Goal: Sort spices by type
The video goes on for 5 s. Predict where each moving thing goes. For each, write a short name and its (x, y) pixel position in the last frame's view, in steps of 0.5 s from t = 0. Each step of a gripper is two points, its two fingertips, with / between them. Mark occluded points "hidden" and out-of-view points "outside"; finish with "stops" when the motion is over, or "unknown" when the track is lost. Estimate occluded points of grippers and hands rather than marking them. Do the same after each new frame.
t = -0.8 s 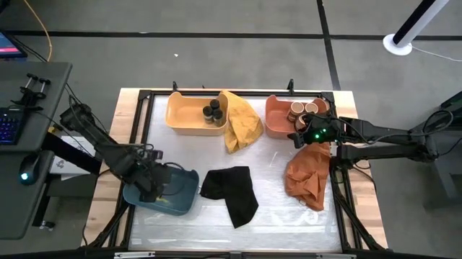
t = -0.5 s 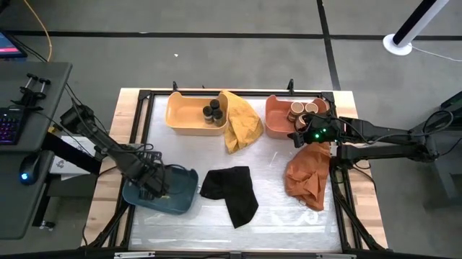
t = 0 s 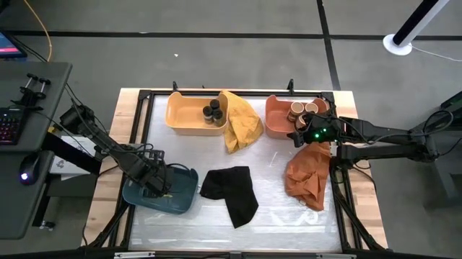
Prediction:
robot's left gripper: (162, 170)/(161, 179) (161, 171)/(160, 181) (161, 169)/(159, 182) (196, 136)/(198, 140) (194, 119)/(194, 119) (180, 127)/(180, 127) (181, 132)/(181, 132) (181, 133)/(181, 133) (181, 133)/(181, 133) (178, 130)/(178, 130) (178, 130)/(178, 130)
robot's right gripper: (287, 135)/(287, 135) (287, 135)/(287, 135) (286, 136)/(286, 136) (289, 134)/(289, 134) (287, 135)/(287, 135) (286, 134)/(286, 134) (289, 145)/(289, 145) (284, 140)/(284, 140) (281, 149)/(281, 149) (284, 153)/(284, 153) (291, 147)/(291, 147)

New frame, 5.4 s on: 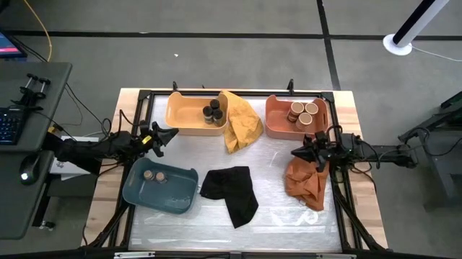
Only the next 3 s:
robot's left gripper: (178, 130)/(178, 130) (178, 130)/(178, 130) (182, 151)/(182, 151) stops

